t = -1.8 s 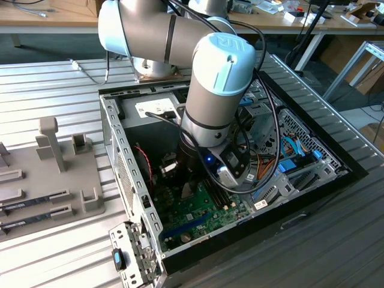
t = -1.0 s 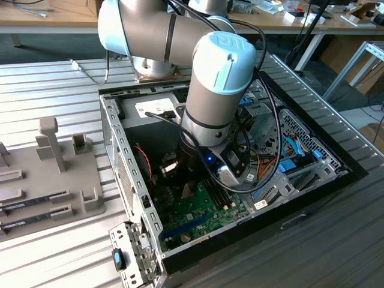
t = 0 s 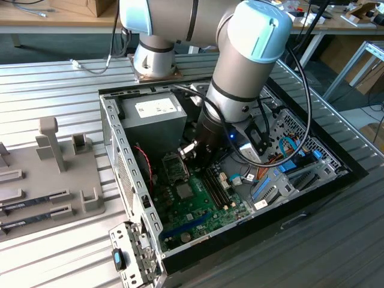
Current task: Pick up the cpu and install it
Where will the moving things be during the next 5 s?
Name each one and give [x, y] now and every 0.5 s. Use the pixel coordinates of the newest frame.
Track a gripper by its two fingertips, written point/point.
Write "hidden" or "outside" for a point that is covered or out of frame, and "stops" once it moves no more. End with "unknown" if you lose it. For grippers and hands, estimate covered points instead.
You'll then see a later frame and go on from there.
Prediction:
gripper: [199, 174]/[199, 174] [197, 169]/[197, 169] [195, 164]/[195, 164] [198, 162]/[198, 162] [199, 160]/[199, 160] [202, 152]/[202, 152] [202, 151]/[202, 151] [203, 152]/[203, 152] [204, 152]/[204, 152] stops

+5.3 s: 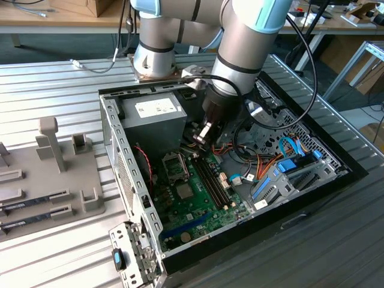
gripper: [204, 154]/[204, 154] [201, 149]/[201, 149] [198, 143]/[198, 143] [198, 144]/[198, 144] [197, 145]/[196, 145] [195, 147]/[195, 147] [195, 148]/[195, 148] [194, 149]/[194, 150] stops

